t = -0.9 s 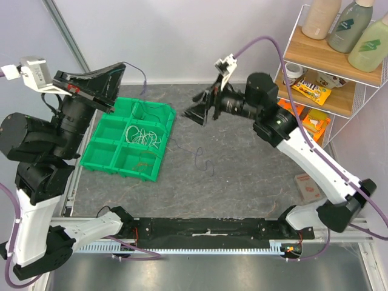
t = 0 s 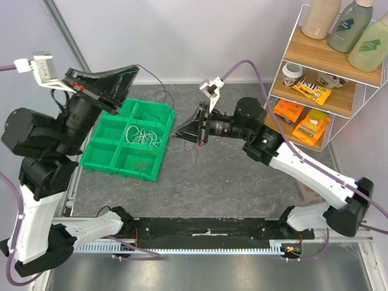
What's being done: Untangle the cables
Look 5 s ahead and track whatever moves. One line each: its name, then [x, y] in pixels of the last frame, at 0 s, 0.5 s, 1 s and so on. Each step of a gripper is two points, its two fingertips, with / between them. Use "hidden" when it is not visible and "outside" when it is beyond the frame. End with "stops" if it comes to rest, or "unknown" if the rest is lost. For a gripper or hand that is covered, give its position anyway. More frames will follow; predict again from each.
thin dark purple cable: [173, 121] [182, 129] [183, 128] [188, 154] [198, 192] [197, 197] [196, 198] [194, 197] [190, 196] [190, 190] [191, 184]
robot's left gripper: [136, 65]/[136, 65] [90, 61]/[90, 61] [117, 68]/[117, 68] [152, 98]/[152, 98] [183, 173]/[183, 173] [186, 180]/[201, 179] [191, 191]/[209, 196] [201, 190]/[201, 190] [198, 187]/[198, 187] [180, 193]/[199, 198] [187, 198]/[200, 204]
robot's right gripper: [170, 133]/[170, 133] [199, 144]/[199, 144] [191, 143]/[191, 143] [196, 160]/[196, 160] [211, 190]/[212, 190] [215, 183]/[220, 181] [225, 170]/[230, 168] stops

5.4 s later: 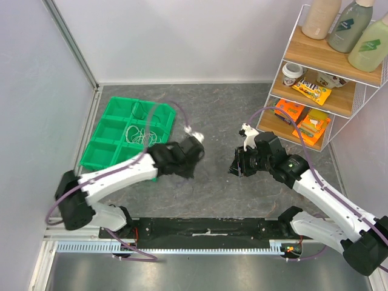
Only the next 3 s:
thin dark purple cable: [192, 179] hidden [104, 154] [106, 155] [106, 156] [102, 158] [100, 158]
robot's left gripper: [190, 172]/[190, 172] [117, 118]/[117, 118] [96, 139]/[96, 139] [101, 151]/[101, 151] [102, 161]/[103, 157] [108, 151]/[111, 132] [188, 154]/[204, 151]
robot's right gripper: [229, 171]/[233, 169] [227, 169]/[232, 168] [229, 168]/[233, 166] [231, 168]/[235, 166] [231, 169]/[235, 167] [230, 170]/[234, 168] [249, 156]/[257, 155]

